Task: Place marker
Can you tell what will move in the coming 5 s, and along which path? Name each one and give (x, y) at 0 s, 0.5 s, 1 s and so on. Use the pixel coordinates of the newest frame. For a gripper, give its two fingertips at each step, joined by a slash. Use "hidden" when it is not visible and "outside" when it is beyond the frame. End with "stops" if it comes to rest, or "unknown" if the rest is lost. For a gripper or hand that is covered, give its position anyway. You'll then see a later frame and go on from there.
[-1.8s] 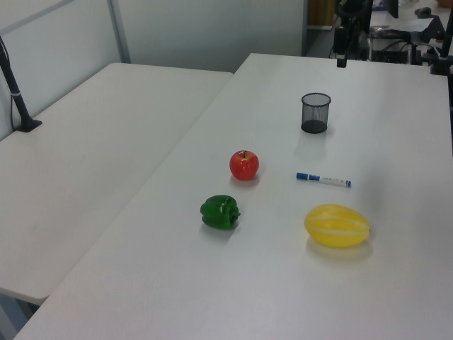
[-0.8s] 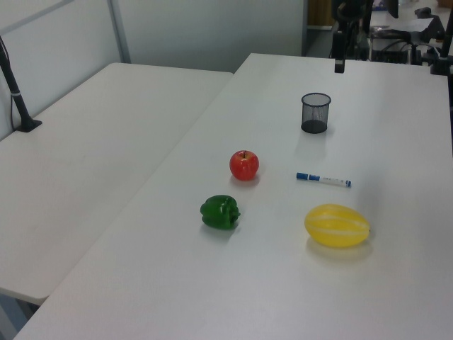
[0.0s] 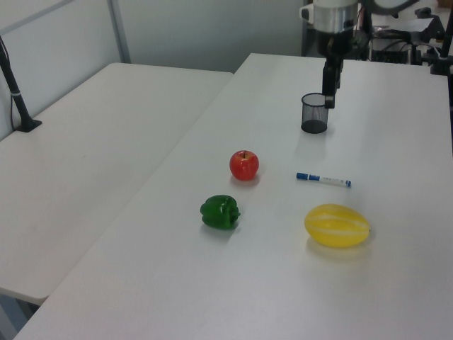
blue and white marker: (323, 180) (323, 180) (323, 180) (323, 180) (324, 180) (324, 178) (324, 178) (322, 151) (325, 108) (330, 87) (343, 71)
gripper: (335, 87)/(330, 105) (330, 129)/(325, 147) (325, 152)/(320, 170) (323, 164)/(317, 181) (319, 169)/(314, 183) (316, 175)/(314, 180) (315, 175)/(314, 179) (315, 155)/(313, 158) (316, 106)/(314, 109) (319, 90)/(317, 93) (335, 70)/(333, 73)

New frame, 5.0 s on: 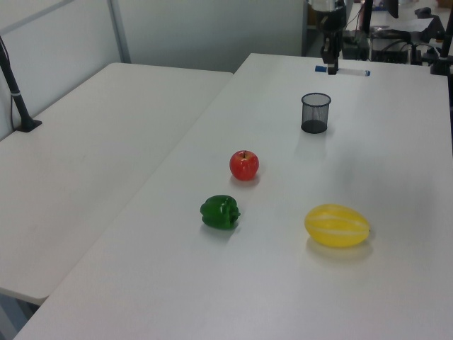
blue and white marker: (343, 71) (338, 61) (320, 56) (309, 65) (307, 81) (309, 88) (310, 90) (313, 101) (314, 108) stops
gripper: (335, 70)/(333, 73) (332, 60)/(330, 62) (313, 51)/(311, 54) (301, 60)/(299, 63) (301, 76)/(298, 79) (304, 83)/(301, 86) (304, 85)/(302, 88) (306, 84)/(301, 90) (311, 77)/(298, 91) (302, 73)/(290, 86) (289, 77)/(278, 92)

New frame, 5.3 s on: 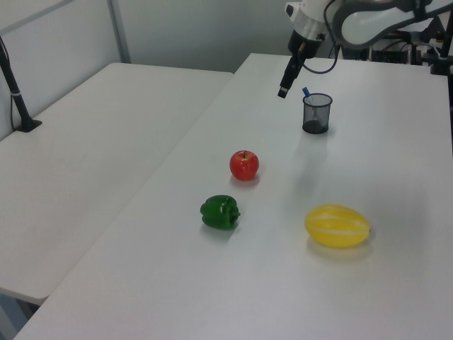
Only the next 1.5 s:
gripper: (290, 79)/(281, 95) (324, 70)/(319, 88) (359, 48)/(353, 65) (357, 50)/(350, 66)

